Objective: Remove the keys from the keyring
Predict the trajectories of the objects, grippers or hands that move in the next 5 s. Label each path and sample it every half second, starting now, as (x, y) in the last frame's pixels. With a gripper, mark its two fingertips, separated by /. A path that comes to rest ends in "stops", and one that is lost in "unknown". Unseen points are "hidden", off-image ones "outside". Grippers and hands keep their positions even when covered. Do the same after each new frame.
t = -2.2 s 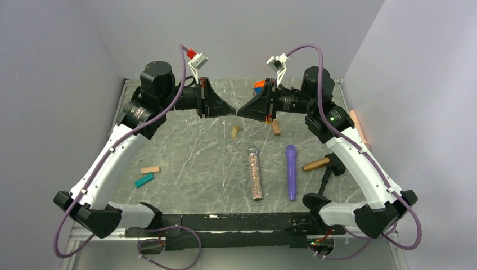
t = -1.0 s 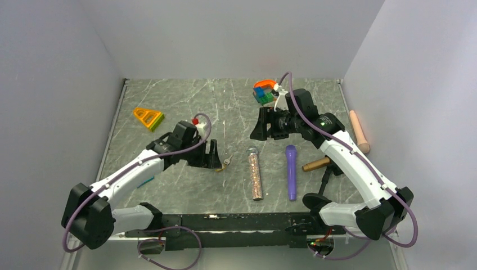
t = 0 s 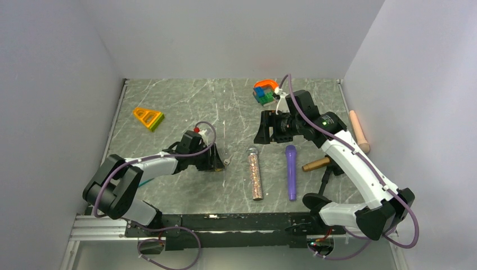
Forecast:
keyring with keys and yellow tag: (223, 166) (224, 165) (222, 152) (219, 130) (219, 112) (218, 108) (220, 102) (222, 98) (222, 99) (225, 107) (231, 117)
robot's left gripper: (215, 168)/(224, 167) (218, 170)/(219, 169) (219, 156)/(219, 156) (216, 131)/(216, 131) (214, 117)/(214, 117) (214, 112)/(214, 112) (216, 106)/(216, 106) (219, 102)/(219, 102) (219, 101)/(219, 101) (218, 102)/(219, 101) (204, 108)/(212, 103)
robot's right gripper: (255, 141)/(269, 140) (257, 140)/(271, 138) (254, 139)/(268, 137) (244, 120)/(253, 113) (238, 109)/(242, 99) (232, 106)/(234, 96) (228, 106)/(228, 98) (221, 108)/(221, 102) (220, 104)/(220, 102) (221, 106)/(221, 105) (231, 121)/(231, 121)

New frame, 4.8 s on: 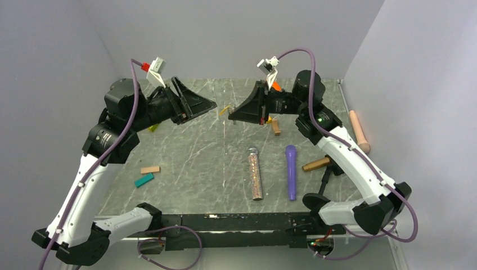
keyring with keys and yellow tag: (227, 113) (238, 135) (241, 156) (233, 160) (227, 161) (227, 158) (226, 157) (226, 157) (226, 157) (227, 154) (228, 150)
robot's left gripper: (207, 108)/(215, 103) (210, 117)/(219, 116) (208, 130)/(218, 130) (217, 131)/(222, 135) (222, 140)/(224, 143) (223, 141)/(224, 143) (224, 144)/(224, 146) (227, 149)/(227, 149) (229, 148)/(229, 148) (229, 145)/(229, 145) (228, 141)/(228, 141)
robot's right gripper: (228, 116)/(228, 116) (234, 136)/(234, 136) (245, 161)/(245, 161) (233, 168)/(233, 168) (229, 164)/(229, 164) (228, 161)/(228, 161) (228, 160)/(228, 160) (228, 160)/(228, 160) (229, 159)/(229, 159) (226, 156)/(232, 152) (229, 145)/(233, 141)

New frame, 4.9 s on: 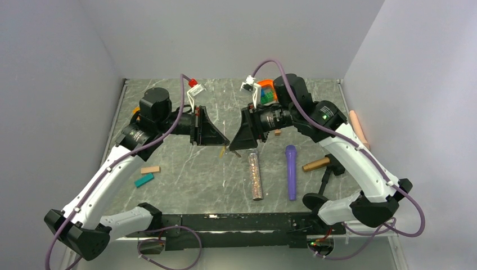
keyring with keys and yellow tag: (228, 151) (227, 148) (227, 148) (230, 146) (230, 147) (231, 149) (235, 158) (233, 158) (227, 150) (226, 143) (224, 140)
robot's left gripper: (229, 142)/(229, 142) (228, 140)/(228, 140) (228, 139)/(228, 139) (227, 137)/(227, 137) (224, 133)/(230, 139) (212, 137)/(223, 138) (210, 154)/(220, 152) (208, 151)/(217, 145) (217, 147)/(222, 143) (218, 144)/(223, 141) (220, 139)/(223, 136)
robot's right gripper: (229, 147)/(234, 142) (229, 143)/(230, 142) (229, 142)/(229, 142) (231, 140)/(231, 140) (231, 141)/(231, 141) (233, 145)/(233, 145) (239, 157)/(239, 157) (235, 156)/(235, 156) (229, 146)/(229, 146) (226, 138)/(226, 138) (225, 136)/(225, 136)

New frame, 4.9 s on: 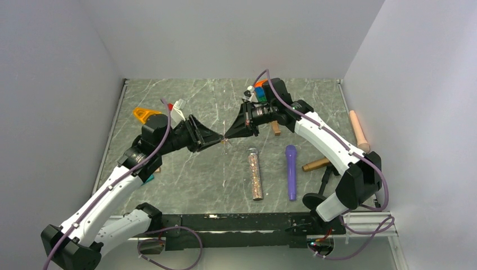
keyring with keys and yellow tag: (224, 140) (224, 138) (223, 134) (221, 132) (218, 129) (218, 128) (219, 130) (219, 130) (220, 130) (221, 128) (224, 130)
robot's left gripper: (220, 140)/(223, 137) (220, 137)/(222, 135) (221, 133)/(221, 133) (219, 129)/(219, 129) (217, 127)/(217, 127) (216, 125)/(216, 125) (212, 129)/(215, 124) (213, 125)/(215, 123) (215, 125)/(216, 124) (216, 123)/(216, 123) (220, 125)/(220, 125)
robot's right gripper: (225, 136)/(225, 136) (224, 134)/(224, 134) (224, 133)/(224, 133) (222, 128)/(224, 131) (221, 124)/(223, 128) (218, 129)/(218, 130) (218, 129)/(218, 129) (218, 130)/(218, 130) (218, 129)/(218, 129) (219, 129)/(219, 129) (222, 131)/(223, 131)

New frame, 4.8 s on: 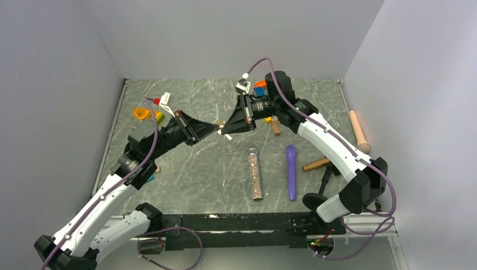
robot's left gripper: (218, 126)/(218, 126) (227, 125)/(227, 125) (228, 128)/(228, 128) (224, 130)/(224, 130) (224, 132)/(224, 132) (225, 134)/(225, 134) (224, 134)/(224, 134) (225, 134)/(225, 133) (224, 133)/(226, 132) (224, 137)/(227, 135) (222, 136)/(227, 137)

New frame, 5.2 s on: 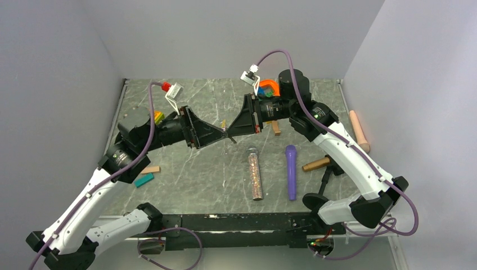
keyring with keys and yellow tag: (227, 131) (227, 131) (227, 132) (227, 132) (227, 133) (226, 132) (223, 130) (217, 114) (210, 98) (205, 90) (204, 84)
robot's left gripper: (222, 130)/(227, 133) (224, 129)/(229, 133) (224, 129)/(228, 132) (224, 129)/(226, 130) (225, 129)/(226, 129) (225, 129)/(225, 129) (224, 131)/(224, 131) (216, 115)/(216, 115) (207, 94)/(207, 94) (203, 87)/(203, 87) (204, 82)/(204, 82)
robot's right gripper: (224, 134)/(224, 134) (225, 135)/(225, 135) (225, 136)/(225, 136) (225, 136)/(225, 136) (225, 137)/(225, 137) (225, 136)/(225, 136) (222, 137)/(223, 135) (223, 116)/(227, 114) (216, 91)/(220, 94) (215, 83)/(215, 87) (211, 85)/(211, 87)

